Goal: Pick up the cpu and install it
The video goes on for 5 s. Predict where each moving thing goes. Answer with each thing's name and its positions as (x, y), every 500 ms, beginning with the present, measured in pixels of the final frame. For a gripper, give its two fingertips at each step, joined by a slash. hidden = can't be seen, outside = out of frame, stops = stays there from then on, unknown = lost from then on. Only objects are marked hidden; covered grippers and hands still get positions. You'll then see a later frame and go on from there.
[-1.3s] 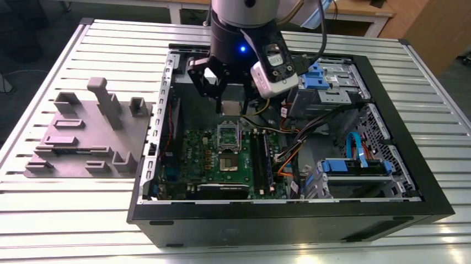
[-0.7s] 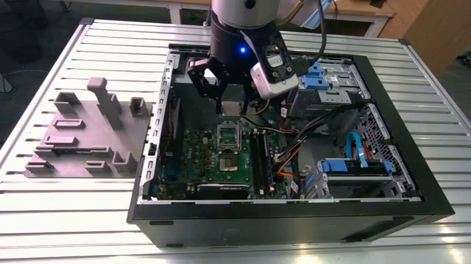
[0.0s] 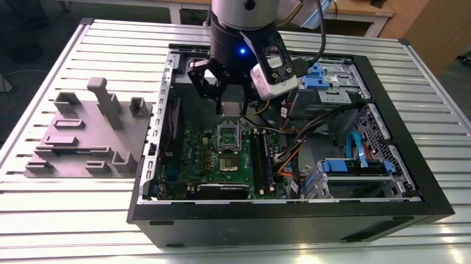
square silver CPU: (231, 109) (230, 110) (230, 110) (230, 110) (230, 111) (230, 112) (230, 113) (230, 115) (230, 117) stops
gripper: (243, 114)/(221, 113) (243, 115)/(221, 114) (243, 115)/(221, 114) (242, 115)/(221, 114) (242, 115)/(221, 115) (242, 116)/(221, 116) (242, 118)/(221, 118) (242, 120)/(221, 119) (242, 122)/(221, 121) stops

